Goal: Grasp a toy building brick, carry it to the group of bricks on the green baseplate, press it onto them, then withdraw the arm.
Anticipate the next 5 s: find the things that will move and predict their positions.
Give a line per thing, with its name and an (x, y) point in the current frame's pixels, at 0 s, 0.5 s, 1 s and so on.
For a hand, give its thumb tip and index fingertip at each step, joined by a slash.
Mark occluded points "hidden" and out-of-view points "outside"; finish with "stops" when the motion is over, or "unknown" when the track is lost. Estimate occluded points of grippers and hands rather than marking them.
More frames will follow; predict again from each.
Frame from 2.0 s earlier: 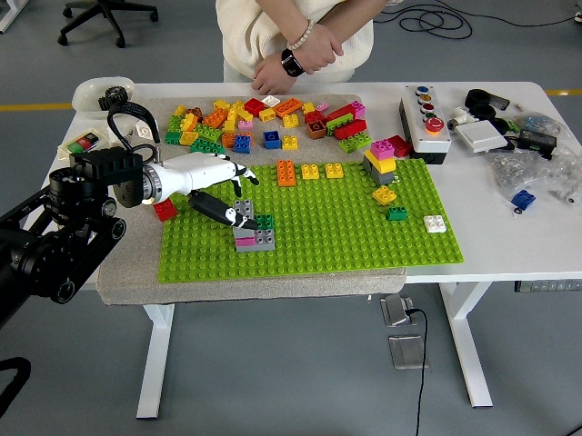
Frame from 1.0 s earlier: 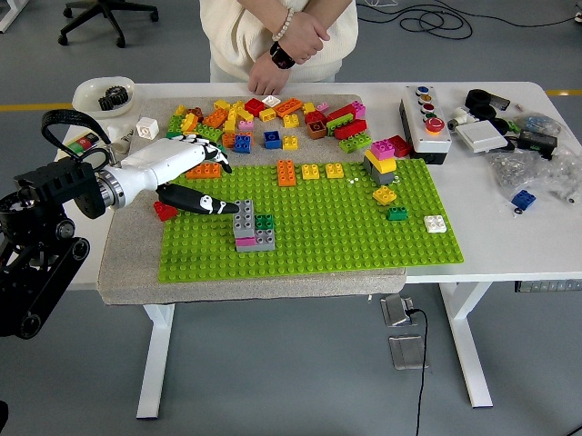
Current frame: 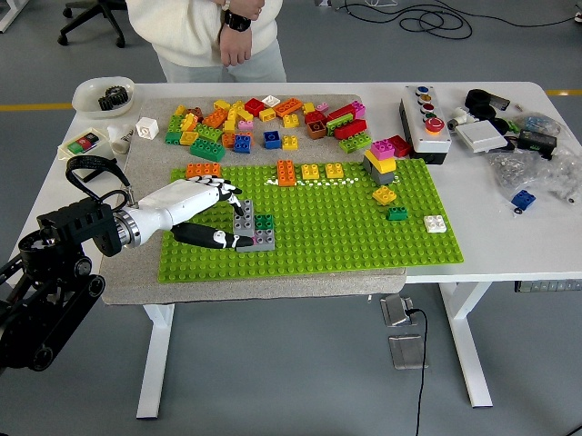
white and black robot hand: (253, 242)/(243, 214) (256, 239)/(245, 211) (256, 238)/(246, 211) (258, 241)/(246, 215) (259, 244)/(248, 218) (258, 247)/(248, 220) (256, 229)/(245, 202) (255, 192)/(244, 161) (253, 161)/(243, 127) (246, 153)/(236, 115) (239, 155)/(229, 114)
human hand (black watch) on the right: (221, 54)/(225, 66) (222, 54)/(225, 67) (221, 54)/(224, 67) (221, 54)/(224, 67) (221, 55)/(224, 68) (222, 56)/(225, 69) (220, 55)/(223, 67) (212, 54)/(214, 66) (194, 54)/(195, 66) (166, 75)/(171, 90) (164, 131)/(177, 155)
human hand (bead bracelet) on the left: (256, 0)/(263, 5) (257, 0)/(264, 4) (257, 0)/(265, 4) (257, 0)/(265, 4) (257, 0)/(265, 4) (258, 0)/(266, 5) (257, 0)/(264, 5) (254, 1)/(261, 8) (247, 3)/(254, 16) (200, 9)/(208, 22) (159, 19)/(169, 29)

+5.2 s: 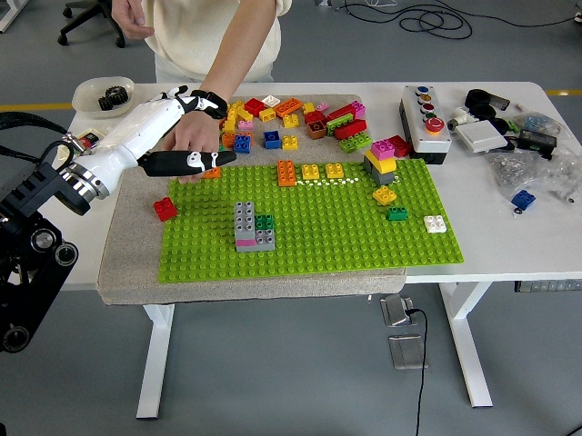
red square toy brick: (165, 209) (225, 191) (244, 207) (231, 186) (217, 192) stops
white and black robot hand: (236, 156)/(226, 114) (235, 145)/(225, 102) (236, 142)/(226, 98) (236, 139)/(226, 95) (236, 139)/(226, 95) (236, 140)/(225, 97) (234, 147)/(225, 104) (229, 190)/(236, 137) (224, 189)/(246, 138) (225, 195)/(248, 152) (221, 191)/(240, 156)
human hand (black watch) on the right: (163, 154)/(179, 181) (226, 177)/(228, 196) (248, 197)/(246, 217) (234, 175)/(232, 194) (219, 181)/(215, 200) (238, 144)/(241, 158) (265, 93)/(276, 100) (296, 33)/(303, 40) outside outside outside
human hand (bead bracelet) on the left: (143, 24)/(154, 32) (171, 36)/(182, 41) (179, 38)/(190, 43) (179, 41)/(190, 45) (180, 43)/(191, 46) (180, 40)/(191, 43) (180, 36)/(190, 40) (179, 41)/(186, 44) (178, 56)/(176, 64) outside outside

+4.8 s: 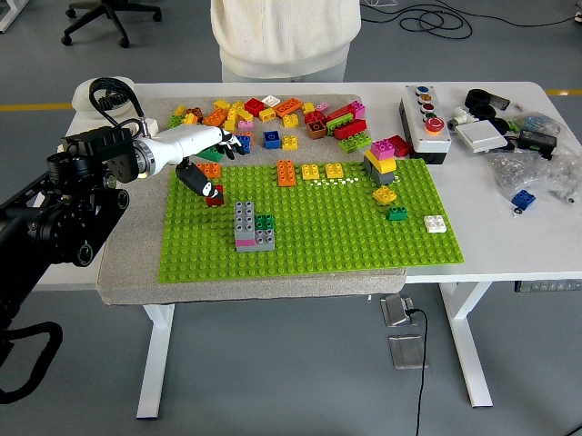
white and black robot hand: (222, 195)/(244, 154) (220, 185)/(235, 160) (218, 177)/(233, 167) (220, 192)/(235, 165) (218, 203)/(232, 166) (212, 206)/(226, 171) (213, 211)/(225, 174) (213, 213)/(225, 175) (215, 209)/(223, 177) (217, 208)/(221, 182) (218, 208)/(220, 183)

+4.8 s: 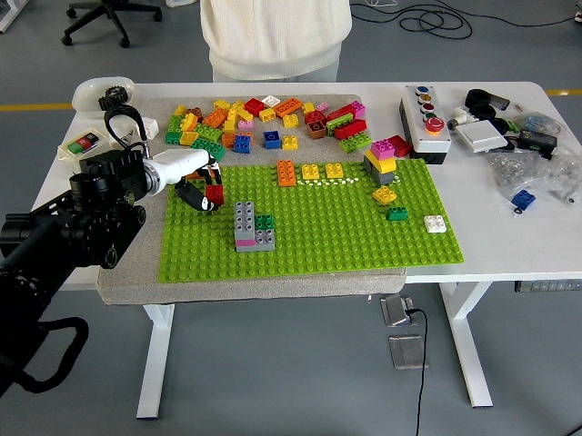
red square toy brick: (215, 195) (215, 195) (215, 195) (215, 194) (218, 189) (221, 181) (226, 164) (229, 155) (229, 157) (227, 164) (227, 177)
white and black robot hand: (217, 208)/(220, 183) (218, 209)/(219, 183) (219, 206)/(218, 184) (220, 203)/(218, 183) (222, 197)/(220, 178) (226, 188)/(224, 170) (229, 172)/(228, 153) (232, 163)/(231, 143) (232, 166)/(232, 145) (231, 174)/(230, 152) (231, 187)/(230, 165)

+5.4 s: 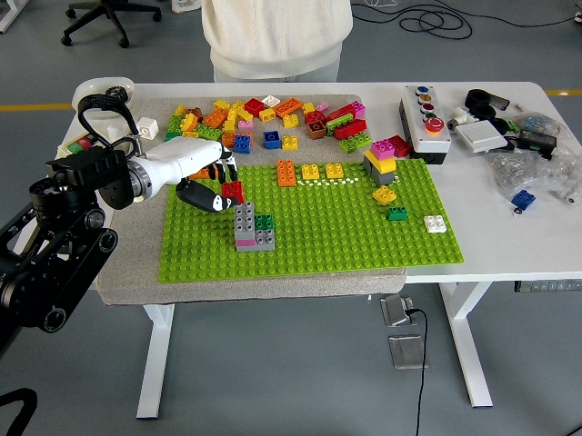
red square toy brick: (233, 193) (244, 199) (246, 205) (246, 205) (246, 205) (245, 206) (244, 207) stops
white and black robot hand: (237, 201)/(235, 180) (249, 208)/(245, 187) (250, 214)/(246, 194) (251, 213)/(245, 194) (251, 212)/(245, 194) (251, 213)/(244, 194) (250, 215)/(243, 196) (249, 220)/(242, 200) stops

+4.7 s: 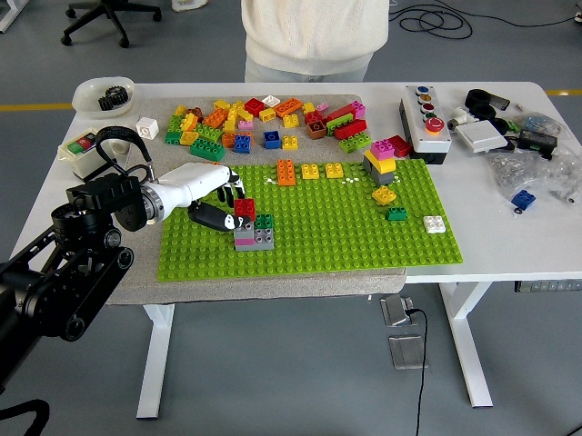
white and black robot hand: (250, 220)/(243, 198) (250, 225)/(243, 201) (250, 222)/(243, 199) (249, 222)/(244, 198) (248, 221)/(245, 196) (250, 223)/(245, 197) (251, 216)/(246, 191) (257, 215)/(249, 180) (259, 221)/(249, 181) (255, 232)/(244, 196) (257, 239)/(246, 203)

